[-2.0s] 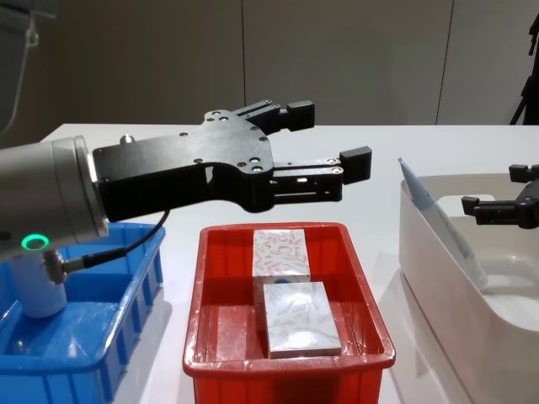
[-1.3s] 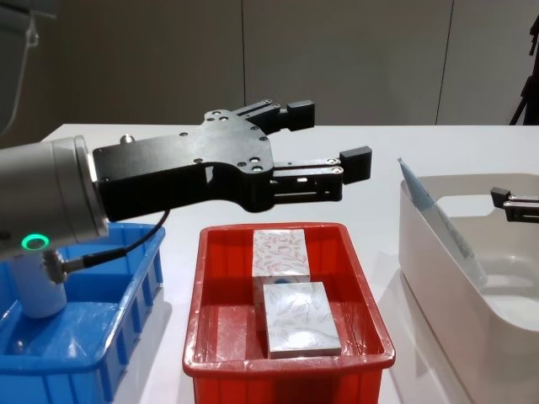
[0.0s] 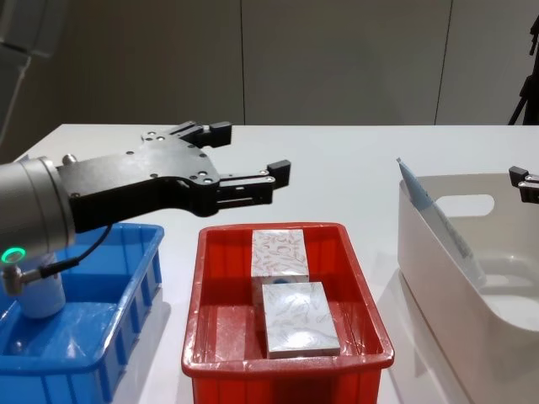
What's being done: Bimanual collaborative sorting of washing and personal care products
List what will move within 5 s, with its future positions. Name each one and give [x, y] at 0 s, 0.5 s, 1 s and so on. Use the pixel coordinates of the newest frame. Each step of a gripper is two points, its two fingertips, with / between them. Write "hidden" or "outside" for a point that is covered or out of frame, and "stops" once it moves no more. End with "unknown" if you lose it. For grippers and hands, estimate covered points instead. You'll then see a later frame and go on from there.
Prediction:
left gripper: [227, 133]/[286, 173] [166, 142]/[228, 178] [106, 145]/[172, 179] [56, 144]/[128, 178] [46, 144]/[119, 178] stops

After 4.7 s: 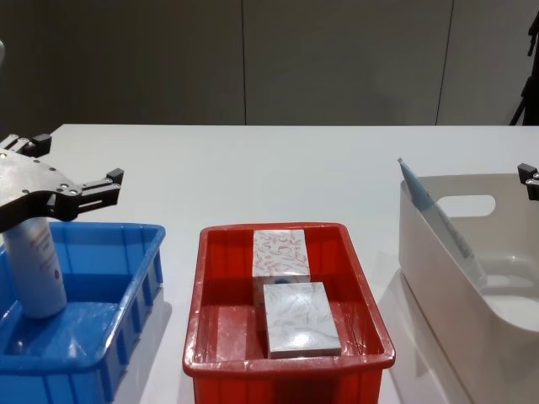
right gripper: [522, 173]/[537, 137] [522, 173]/[537, 137] [522, 173]/[537, 137] [522, 173]/[537, 137] [522, 173]/[537, 137] [511, 178]/[537, 140] [485, 181]/[537, 140] [458, 185]/[516, 143] [433, 190]/[489, 148] [411, 197]/[464, 155] [385, 201]/[437, 161]

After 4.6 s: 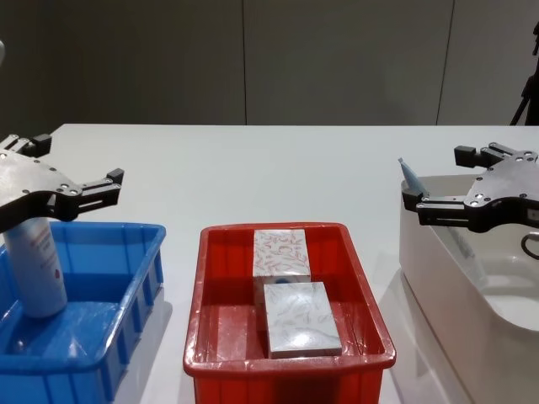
right gripper: [407, 199]/[459, 157] [380, 201]/[431, 162] [373, 203]/[428, 168] [347, 198]/[403, 167] [332, 202]/[389, 175] [316, 206]/[375, 182] [306, 211]/[366, 190] [304, 217]/[364, 198] [293, 226]/[353, 208] [279, 234]/[339, 216] [275, 242]/[335, 224]

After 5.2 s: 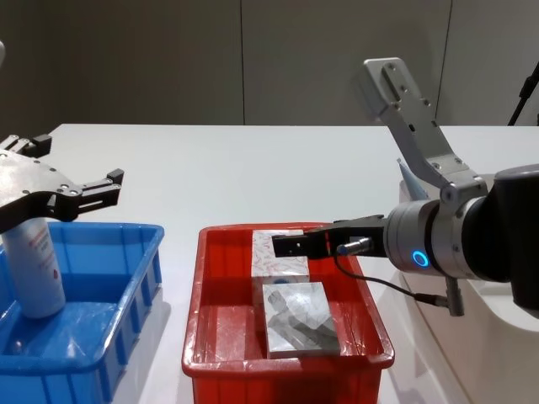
right gripper: [276, 245]/[336, 227] [269, 250]/[327, 234] [260, 252]/[317, 234] [257, 255]/[312, 235] [253, 258]/[306, 237] [246, 261]/[299, 239] [250, 258]/[303, 237] [250, 257]/[303, 236] [245, 255]/[297, 235] [242, 258]/[292, 236] [240, 261]/[287, 237]

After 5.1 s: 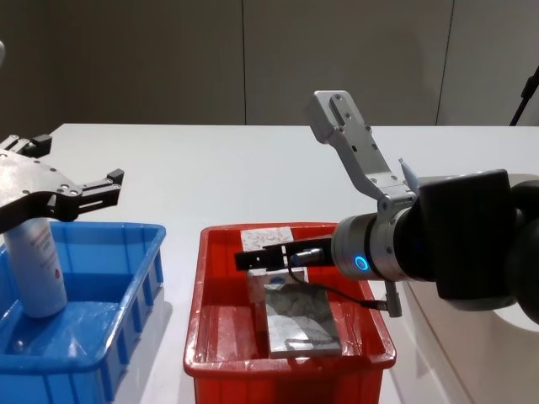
white box with pink floral pattern: [274, 263] [276, 263] [278, 261] [278, 261] [276, 256] [279, 238] [299, 211] [331, 183] [363, 157] [412, 160] [461, 163]
right gripper: [239, 261]/[286, 237] [241, 261]/[285, 236] [242, 263]/[282, 237] [244, 262]/[278, 239] [243, 255]/[276, 234] [249, 237]/[282, 216] [271, 213]/[304, 193] [302, 185]/[335, 166] [336, 159]/[369, 140] [383, 162]/[415, 143] [431, 166]/[461, 147]

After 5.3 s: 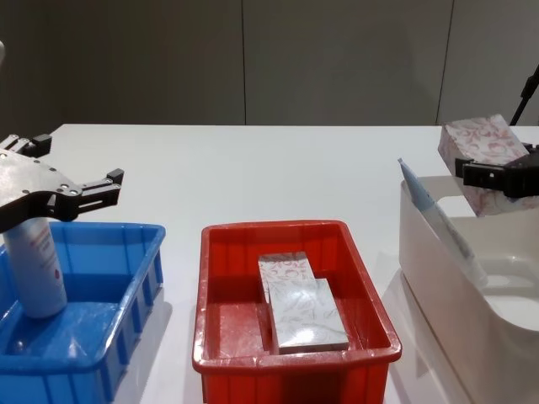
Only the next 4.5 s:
white box with pink floral pattern: [491, 165] [501, 192] [512, 219] [516, 229] [514, 231] [522, 261] [536, 301] stops
right gripper: [459, 167]/[488, 149] [469, 194]/[496, 176] [479, 221]/[505, 203] [482, 230]/[508, 212] [482, 230]/[518, 209] [480, 230]/[530, 206] [478, 230]/[537, 204] [478, 220]/[537, 194] [474, 194]/[537, 167] [481, 182]/[537, 149]

